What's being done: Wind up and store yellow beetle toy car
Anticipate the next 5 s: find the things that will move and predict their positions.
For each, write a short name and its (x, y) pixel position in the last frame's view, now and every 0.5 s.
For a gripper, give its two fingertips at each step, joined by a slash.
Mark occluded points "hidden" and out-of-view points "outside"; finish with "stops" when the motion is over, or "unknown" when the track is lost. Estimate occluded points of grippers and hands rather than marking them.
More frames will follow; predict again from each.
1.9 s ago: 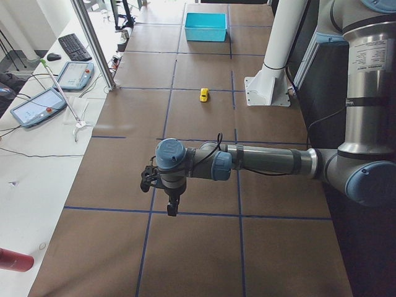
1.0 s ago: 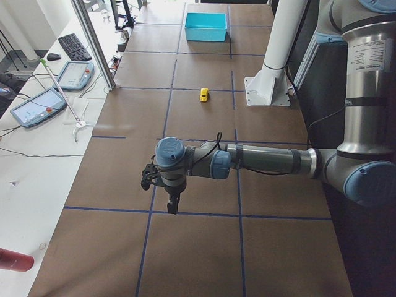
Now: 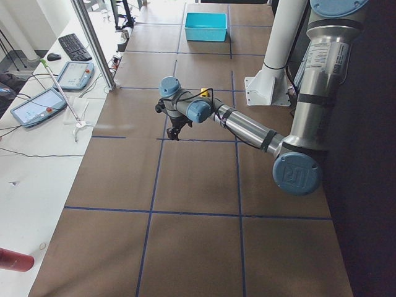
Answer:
robot's left gripper: (177, 139)/(190, 127) (185, 107)/(199, 99) (200, 90)/(214, 84) (203, 81)/(217, 77) (201, 82)/(215, 80) (196, 86)/(211, 87) (197, 86)/(211, 88) (201, 87)/(214, 88) (198, 88)/(212, 90) (198, 90)/(211, 92) (201, 91)/(208, 92)

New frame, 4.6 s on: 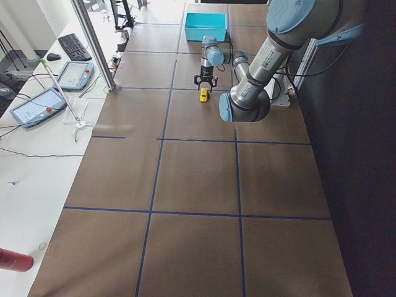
yellow beetle toy car: (204, 95) (201, 91) (198, 87) (196, 84) (194, 85) (193, 86) (193, 88) (192, 89) (192, 90) stops
robot's left gripper: (199, 90)/(210, 92) (201, 90)/(208, 91) (196, 84)/(204, 85) (192, 79)/(200, 80) (191, 80)/(198, 81) (190, 81)/(197, 82) (190, 82)/(197, 83) (190, 84)/(197, 84) (190, 86)/(197, 86) (189, 87)/(196, 87) (189, 89)/(197, 89)

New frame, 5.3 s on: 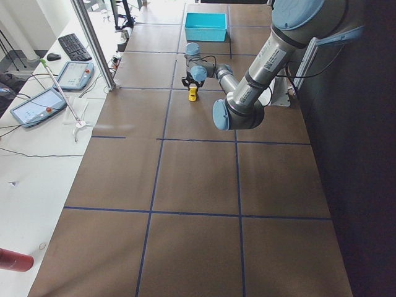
yellow beetle toy car: (192, 93) (193, 95) (193, 97) (193, 98) (194, 99) (194, 101) (194, 103) (194, 104) (194, 105) (195, 101) (196, 94)
robot's left gripper: (190, 90)/(197, 90) (189, 92)/(197, 92) (190, 94)/(197, 94) (190, 94)/(197, 95) (190, 96)/(198, 96) (191, 98)/(199, 98) (191, 99)/(199, 99) (191, 100)/(198, 101) (191, 102)/(199, 102) (191, 102)/(199, 102) (188, 101)/(202, 101)

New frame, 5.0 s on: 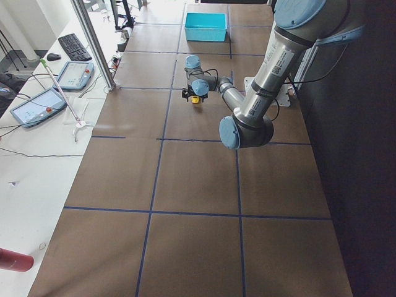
yellow beetle toy car: (196, 97) (197, 63) (197, 47) stops
robot's left gripper: (188, 101)/(202, 101) (188, 101)/(202, 101) (187, 101)/(201, 101) (182, 101)/(196, 101) (169, 110)/(185, 109) (160, 130)/(176, 125) (155, 162)/(171, 154) (159, 192)/(173, 177) (167, 215)/(173, 194) (173, 231)/(175, 208) (171, 225)/(170, 201)
robot's right gripper: (198, 2)/outside (198, 2)/outside (197, 2)/outside (197, 1)/outside (196, 1)/outside (195, 0)/outside (196, 7)/(193, 1) (200, 16)/(194, 11) (204, 24)/(196, 20) (206, 32)/(194, 30) (204, 37)/(193, 36)

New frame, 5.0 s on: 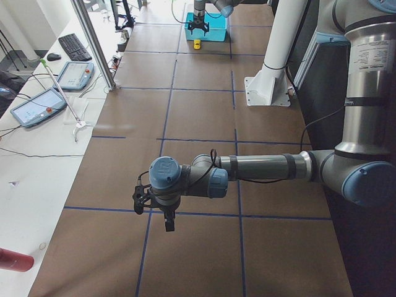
yellow beetle toy car: (197, 44) (197, 44) (197, 44) (197, 44) (198, 37) (199, 30) (200, 23) (202, 23) (203, 23) (205, 26) (206, 27)
robot's right gripper: (204, 37)/(193, 36) (202, 41)/(191, 40) (203, 43)/(192, 42) (204, 44)/(193, 44) (205, 45)/(194, 45) (201, 44)/(195, 44) (203, 27)/(198, 27) (209, 16)/(203, 16) (206, 24)/(201, 24) (208, 29)/(203, 29) (208, 30)/(203, 30)

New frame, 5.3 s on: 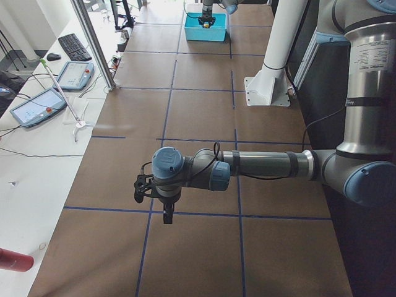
robot's right gripper: (209, 30)/(203, 30) (209, 30)/(203, 30) (211, 29)/(201, 29) (212, 21)/(201, 20) (212, 6)/(203, 3) outside outside outside outside stops

